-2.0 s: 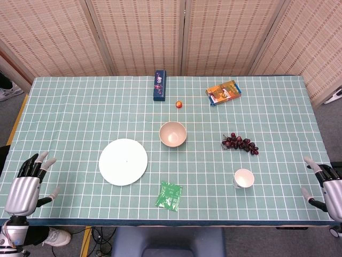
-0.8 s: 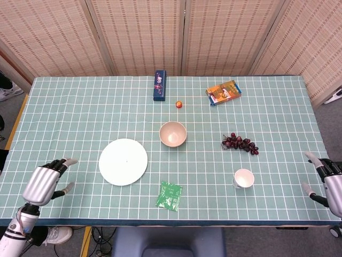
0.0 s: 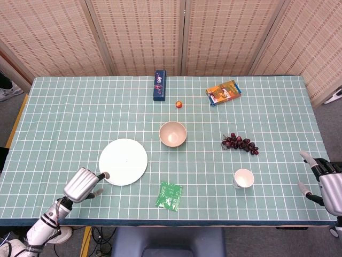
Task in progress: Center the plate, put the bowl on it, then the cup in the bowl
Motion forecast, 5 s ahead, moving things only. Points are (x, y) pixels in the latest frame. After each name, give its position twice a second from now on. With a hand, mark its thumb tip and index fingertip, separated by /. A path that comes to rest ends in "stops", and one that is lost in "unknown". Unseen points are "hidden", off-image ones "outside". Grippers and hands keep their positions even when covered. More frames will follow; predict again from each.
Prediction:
white plate: (123, 162) (123, 162) (123, 162) (124, 161) (125, 160) (126, 161) (139, 165) (154, 167) (159, 167) stops
left robot hand: (102, 190)/(108, 176) (109, 187)/(114, 174) (110, 184)/(115, 172) (112, 183)/(116, 171) (114, 182)/(118, 172) (116, 181)/(119, 174) (130, 184)/(133, 178) (146, 186)/(149, 180) (151, 188)/(160, 174) (145, 196)/(158, 171) (117, 188)/(126, 158)
right robot hand: (299, 183)/(301, 152) (300, 184)/(302, 153) (302, 185)/(304, 154) (304, 186)/(306, 154) (305, 186)/(307, 155) (306, 186)/(309, 154) (306, 185)/(308, 153) (306, 185)/(309, 153) (306, 184)/(309, 153) (306, 183)/(308, 151) (294, 176)/(292, 146)

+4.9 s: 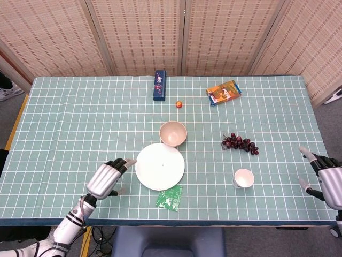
pink bowl: (173, 134) (173, 134) (173, 134) (173, 134) (173, 134) (174, 134) (176, 134) (173, 136) (164, 146) (162, 161) (166, 166)
left robot hand: (125, 190)/(136, 161) (87, 177)/(88, 146) (74, 182)/(73, 153) (71, 183)/(69, 154) (68, 184)/(66, 155) stops
right robot hand: (300, 178)/(300, 148) (269, 165)/(262, 137) (233, 156)/(220, 134) (212, 152)/(201, 135) (195, 148)/(186, 137) (188, 146)/(182, 138) (186, 143)/(182, 138) (183, 144)/(178, 139) (176, 155)/(171, 149) (173, 167)/(166, 162) (175, 172)/(162, 161)

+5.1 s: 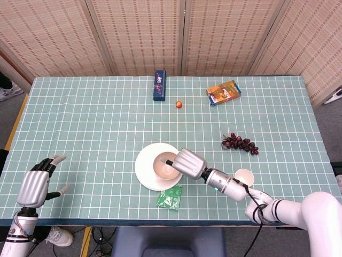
white paper cup: (243, 179) (243, 179) (243, 179) (243, 179) (243, 179) (240, 177) (232, 171) (198, 160) (175, 162) (168, 164) (167, 164)
left robot hand: (69, 185)/(66, 156) (71, 185)/(68, 156) (73, 184)/(71, 155) (75, 184)/(75, 155) (75, 184)/(74, 154) (73, 184)/(72, 154) (70, 183)/(68, 154) (63, 184)/(60, 154) (61, 185)/(57, 155) stops
right robot hand: (176, 172)/(161, 160) (191, 168)/(169, 149) (226, 170)/(206, 144) (253, 188)/(233, 156) (253, 195)/(234, 164) (244, 190)/(227, 163) (235, 182)/(220, 161) (202, 171)/(187, 151) (178, 172)/(162, 153) (172, 174)/(154, 154) (187, 164)/(169, 138)

